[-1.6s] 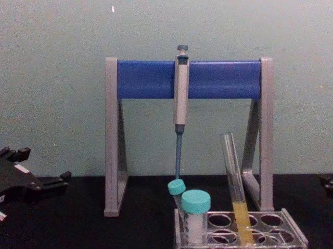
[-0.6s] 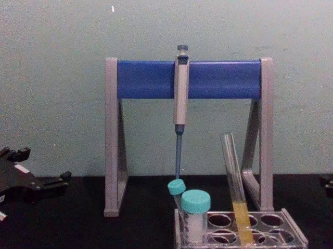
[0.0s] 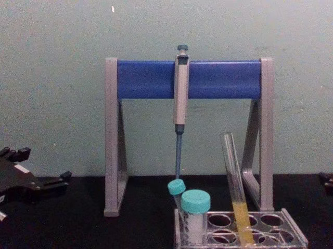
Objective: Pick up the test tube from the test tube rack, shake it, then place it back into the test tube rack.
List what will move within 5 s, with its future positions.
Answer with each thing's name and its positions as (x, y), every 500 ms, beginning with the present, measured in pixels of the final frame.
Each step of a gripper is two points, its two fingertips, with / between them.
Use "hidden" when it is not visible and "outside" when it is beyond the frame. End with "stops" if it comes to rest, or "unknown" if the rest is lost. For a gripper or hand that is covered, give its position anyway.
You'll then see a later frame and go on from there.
robot's right gripper: (322, 176)/outside (313, 157)/outside (275, 146)/(308, 122) (234, 163)/(263, 139) (219, 171)/(248, 151) (213, 172)/(242, 154) (213, 173)/(241, 154) (214, 171)/(239, 155) (221, 166)/(233, 159) (225, 165)/(232, 161) (225, 165)/(232, 161)

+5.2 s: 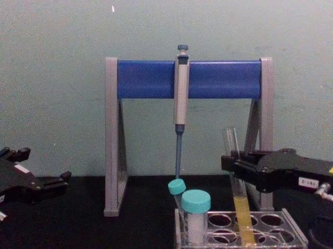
glass test tube with yellow liquid: (239, 190) (249, 154) (265, 127) (276, 118) (263, 121) (253, 128) (261, 122) (269, 117) (256, 121) (298, 133) (288, 117)
robot's right gripper: (225, 161)/(232, 157) (233, 130)/(240, 126) (265, 85)/(273, 83) (274, 88)/(282, 85) (247, 87)/(255, 84) (251, 94)/(258, 91) (305, 100)/(313, 96) (279, 86)/(287, 82) (248, 85)/(254, 83) (286, 96)/(293, 93) (275, 85)/(283, 81)

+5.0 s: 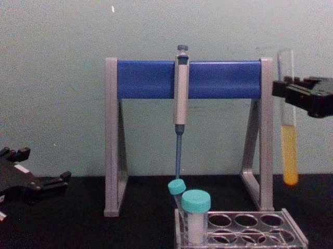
glass test tube with yellow liquid: (288, 117) (281, 128) (274, 134) (267, 127) (260, 120) (267, 127) (259, 137) (251, 148) (248, 163) (245, 176) (243, 184)
robot's right gripper: (275, 85)/(283, 81) (240, 81)/(247, 78) (275, 99)/(281, 95) (280, 90)/(287, 85) (249, 77)/(256, 74) (260, 90)/(266, 87) (253, 101)/(259, 98) (245, 113)/(251, 110) (242, 125)/(249, 122) (235, 142)/(241, 139) (233, 151)/(239, 147)

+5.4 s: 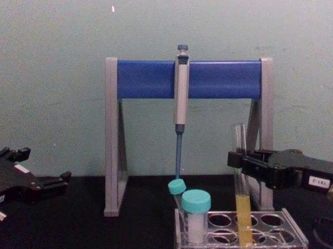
robot's right gripper: (231, 157)/(237, 153) (231, 162)/(237, 158) (232, 164)/(238, 161) (232, 165)/(238, 161) (231, 166)/(238, 162) (224, 169)/(242, 158) (221, 171)/(246, 156) (226, 149)/(252, 133) (280, 101)/(318, 92) (295, 166)/outside (293, 186)/(332, 179)

